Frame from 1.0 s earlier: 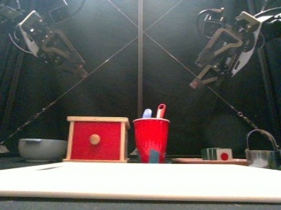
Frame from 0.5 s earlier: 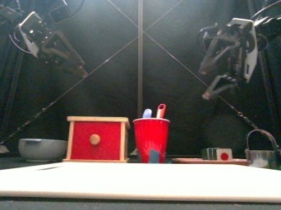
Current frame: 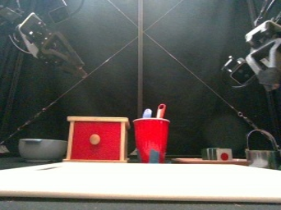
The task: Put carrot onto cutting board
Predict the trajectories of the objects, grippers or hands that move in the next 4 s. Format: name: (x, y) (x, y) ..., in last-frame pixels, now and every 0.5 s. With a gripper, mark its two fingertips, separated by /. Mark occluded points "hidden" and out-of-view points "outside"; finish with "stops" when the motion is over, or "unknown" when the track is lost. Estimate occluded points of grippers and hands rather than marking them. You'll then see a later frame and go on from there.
orange toy carrot: hidden hidden hidden hidden (253, 123) (165, 141) (169, 156) (163, 157) (163, 157)
robot's left gripper: (86, 72)/(82, 63) (85, 73)/(81, 65) (85, 74)/(81, 65) (85, 74)/(80, 66) (84, 75)/(79, 67) (84, 76)/(79, 68) (82, 77)/(77, 69) (82, 75)/(77, 67) (82, 75)/(77, 67)
robot's right gripper: (265, 84)/outside outside outside outside (232, 115)/(268, 129) (143, 124)/(173, 144) (145, 142)/(178, 159) (142, 139)/(178, 158) (138, 125)/(172, 144)

